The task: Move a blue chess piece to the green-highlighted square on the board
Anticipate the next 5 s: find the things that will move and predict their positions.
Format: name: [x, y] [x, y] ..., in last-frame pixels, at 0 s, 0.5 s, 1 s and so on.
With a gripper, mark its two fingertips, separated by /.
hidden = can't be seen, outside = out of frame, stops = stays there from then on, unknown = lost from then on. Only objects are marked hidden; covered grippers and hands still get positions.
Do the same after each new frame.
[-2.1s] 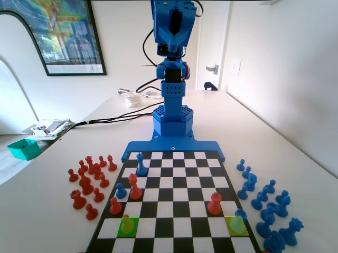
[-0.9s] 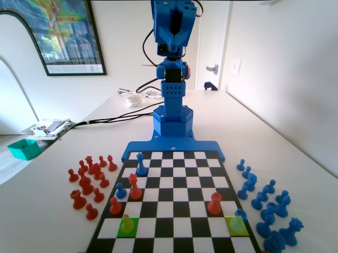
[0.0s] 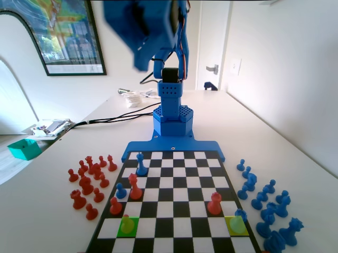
red pawn: [127, 225] [127, 225] [127, 225] [127, 225] [127, 225] hidden hidden hidden hidden [64, 235] [51, 223]
gripper: [147, 97]/[147, 97] [114, 154]/[114, 154] [109, 208]/[109, 208] [140, 222]/[135, 228] [138, 226]/[128, 238] [133, 226]/[124, 237] [134, 231]/[125, 242] [134, 231]/[127, 240] [130, 230]/[128, 232] [105, 244]/[102, 246] [59, 232]/[55, 234]

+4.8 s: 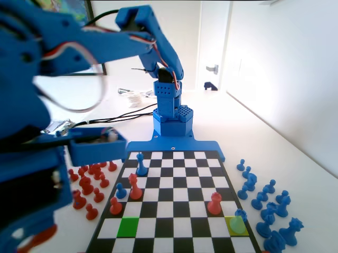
red pawn: [43, 230] [67, 209] [64, 214] [65, 217] [66, 219] stops
gripper: [54, 246]/[50, 248] [75, 218]/[72, 219] [69, 223]/[66, 224] [71, 226]/[61, 234] [83, 203]/[71, 212] [97, 182]/[85, 191] [178, 177]/[174, 186] [254, 188]/[262, 199] [234, 225]/[239, 240] [237, 232]/[242, 247] [243, 228]/[248, 243]

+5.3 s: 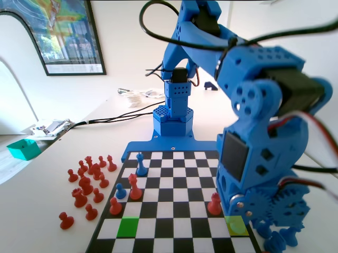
blue rook: [238, 222] [238, 222] [238, 222] [221, 226] [192, 234] hidden hidden hidden hidden hidden [127, 223]
gripper: [241, 228]/[246, 242] [239, 230]/[244, 244] [240, 227]/[244, 237] [236, 223]/[237, 228] [213, 237]/[213, 243] [151, 235]/[147, 241] [128, 227]/[125, 232] [126, 236]/[122, 241] [133, 233]/[130, 238] [134, 231]/[125, 243] [138, 219]/[129, 233]

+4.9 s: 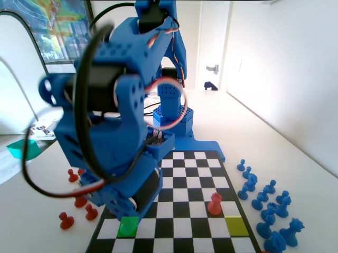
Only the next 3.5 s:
gripper: [139, 218]/[131, 232] [143, 195]/[133, 209] [165, 102]/[165, 102] [172, 71]/[172, 71] [175, 82]/[175, 82] [175, 73]/[175, 71] stops

